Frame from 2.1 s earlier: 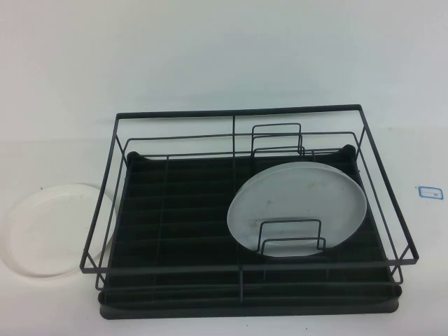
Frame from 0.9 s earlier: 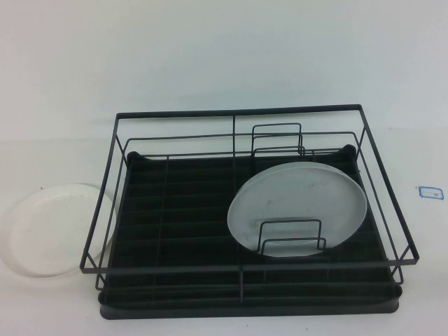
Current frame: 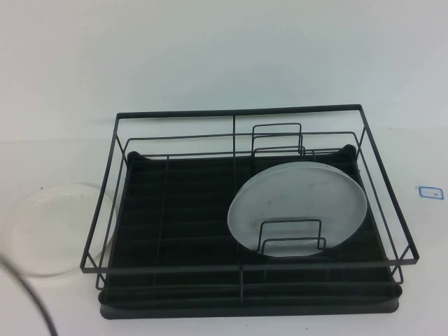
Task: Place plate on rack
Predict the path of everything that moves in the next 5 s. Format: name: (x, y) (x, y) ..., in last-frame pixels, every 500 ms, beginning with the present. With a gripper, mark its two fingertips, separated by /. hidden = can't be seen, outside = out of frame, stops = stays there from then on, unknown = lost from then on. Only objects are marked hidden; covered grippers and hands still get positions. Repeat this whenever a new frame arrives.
white plate: (58, 230) (58, 230) (58, 230) (55, 230) (48, 231) (10, 157) (165, 102) (272, 91) (292, 81) (290, 70) (319, 87)
left gripper: outside outside (14, 197)/(6, 215) (4, 221)/(0, 233) (1, 231)/(0, 237) outside (151, 46)/(147, 53) (199, 56)/(195, 63) (218, 48)/(215, 57) (214, 40)/(212, 49) (241, 52)/(237, 60)
right gripper: outside outside outside outside outside (442, 277)/(440, 268) (391, 185)/(393, 175) (367, 141)/(377, 132) (365, 143)/(373, 133) (367, 138)/(380, 130) (377, 108)/(396, 106)

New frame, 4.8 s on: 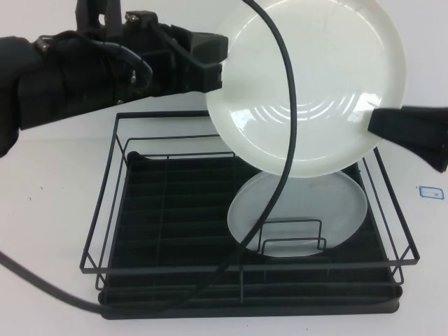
white plate: (306, 80) (339, 97) (350, 80) (324, 107) (314, 113) (321, 112) (301, 173) (293, 191) (291, 193) (291, 191) (292, 206)
left gripper: (227, 48)/(225, 56) (261, 59)/(255, 67) outside outside outside outside outside outside outside outside outside
right gripper: (370, 120)/(398, 116) (386, 90)/(393, 91) (393, 67)/(399, 67) (365, 85)/(379, 77) (347, 84)/(363, 72) (341, 81)/(350, 65) (309, 143)/(316, 124) (298, 162)/(304, 144) (296, 163)/(302, 147) (297, 161)/(302, 145) (290, 178)/(295, 163)

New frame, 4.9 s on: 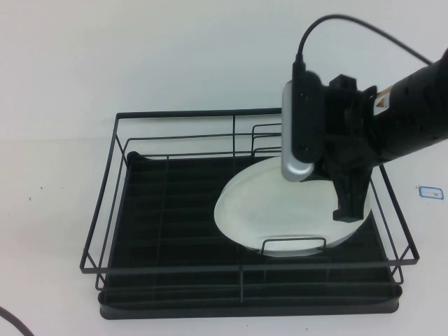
white plate: (293, 204) (291, 215) (290, 224) (289, 228) (289, 228) (295, 223) (293, 226) stops
right gripper: (290, 175)/(296, 160) (286, 190)/(292, 174) (284, 198)/(292, 176) (283, 202)/(292, 174) (298, 198)/(309, 165) (324, 184)/(333, 153) (342, 163)/(351, 137) (356, 146)/(366, 125) outside outside outside

